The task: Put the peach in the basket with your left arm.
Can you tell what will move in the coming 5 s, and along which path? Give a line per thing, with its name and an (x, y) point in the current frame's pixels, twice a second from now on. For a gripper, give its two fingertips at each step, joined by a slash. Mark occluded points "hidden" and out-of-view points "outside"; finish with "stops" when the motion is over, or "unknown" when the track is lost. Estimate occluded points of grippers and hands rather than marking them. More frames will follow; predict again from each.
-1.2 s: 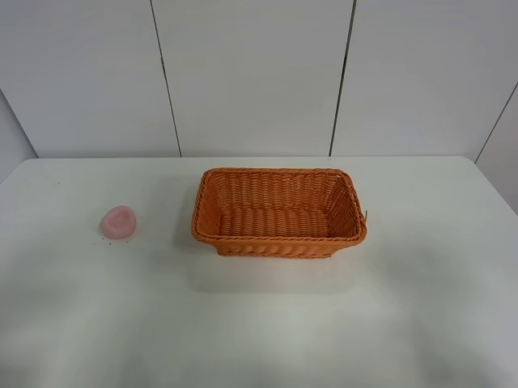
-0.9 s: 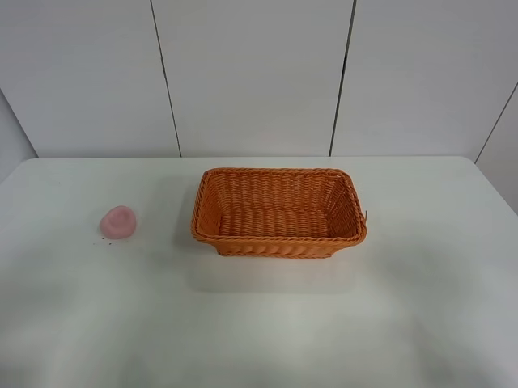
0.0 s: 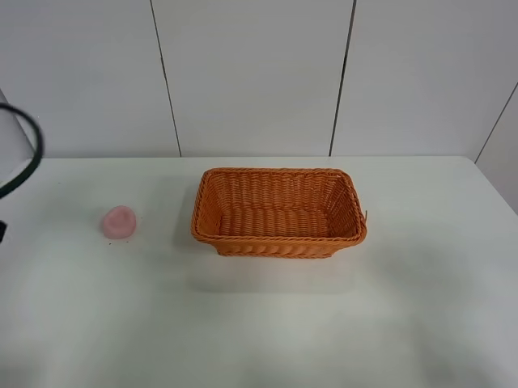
pink peach: (118, 222) (118, 222) (118, 222) (118, 223) (116, 222) (130, 180) (156, 158) (222, 195) (272, 224) stops
black robot gripper: outside (64, 183)/(108, 181) (96, 203)/(134, 202) (97, 221)/(134, 222) (111, 217)/(118, 222) (125, 176)/(132, 181) (151, 153)/(159, 159) (218, 190)/(224, 196) (262, 210)/(271, 217) (233, 174)/(260, 184) (183, 153)/(219, 162)

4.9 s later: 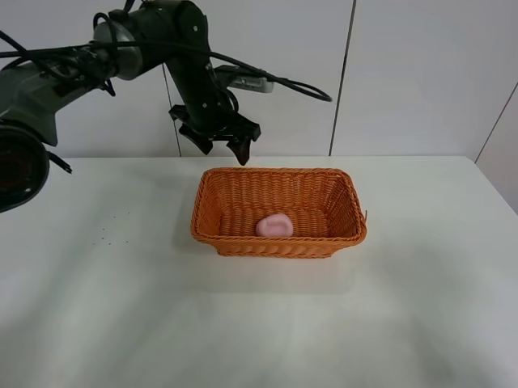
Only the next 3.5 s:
black robot gripper: (206, 154)/(243, 165) (108, 150)/(146, 152) (95, 154)/(134, 153) outside outside outside outside outside

